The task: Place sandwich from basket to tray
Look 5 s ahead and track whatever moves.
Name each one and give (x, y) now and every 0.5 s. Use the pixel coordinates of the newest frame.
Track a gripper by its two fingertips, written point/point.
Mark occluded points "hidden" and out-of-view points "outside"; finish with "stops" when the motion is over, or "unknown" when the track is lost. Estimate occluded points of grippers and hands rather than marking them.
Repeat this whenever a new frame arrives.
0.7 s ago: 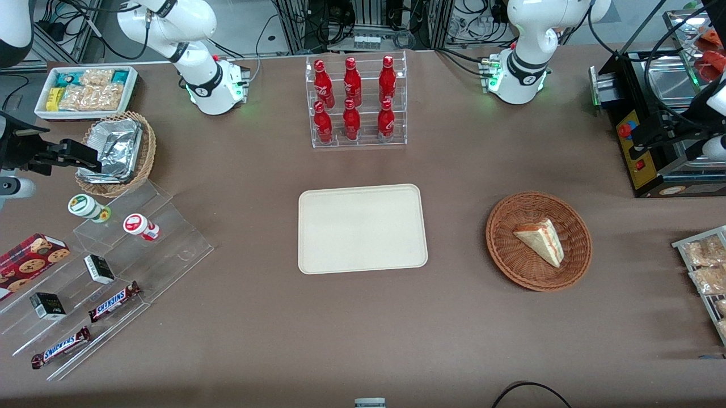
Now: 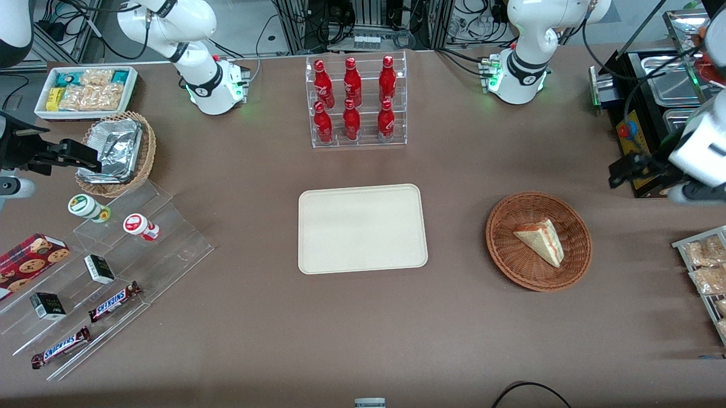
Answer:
triangular sandwich: (542, 240) (542, 240) (542, 240) (542, 240) (542, 240) (542, 240) (543, 241) (549, 244) (513, 246) (436, 236) (373, 224)
gripper: (612, 186)/(659, 184) (570, 229)/(607, 220) (556, 239)/(582, 220) (542, 235)/(564, 215) (534, 237)/(556, 218) (531, 239)/(551, 222) (536, 236)/(544, 229) (547, 233)/(551, 230) (508, 231)/(513, 228) (432, 216)/(438, 215) (367, 204)/(372, 204)

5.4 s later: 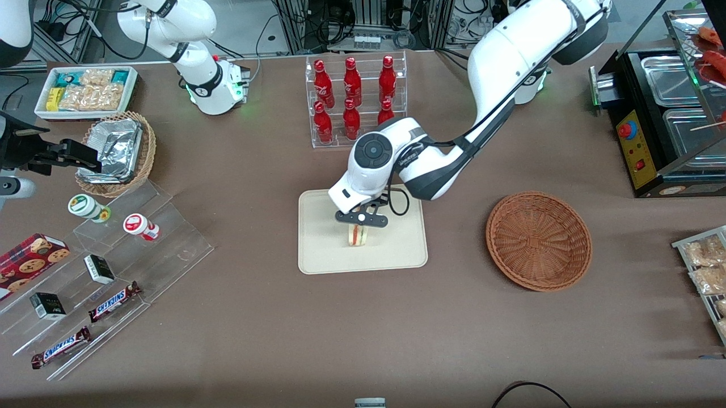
gripper: (358, 207)/(363, 207) (357, 207)/(362, 207) (351, 206)/(366, 207) (339, 210)/(370, 211) (369, 217)/(405, 207) (438, 214)/(475, 197) (506, 199)/(548, 184) (572, 181)/(618, 171) (629, 155)/(676, 150) (633, 147)/(680, 144) (617, 169)/(666, 168)

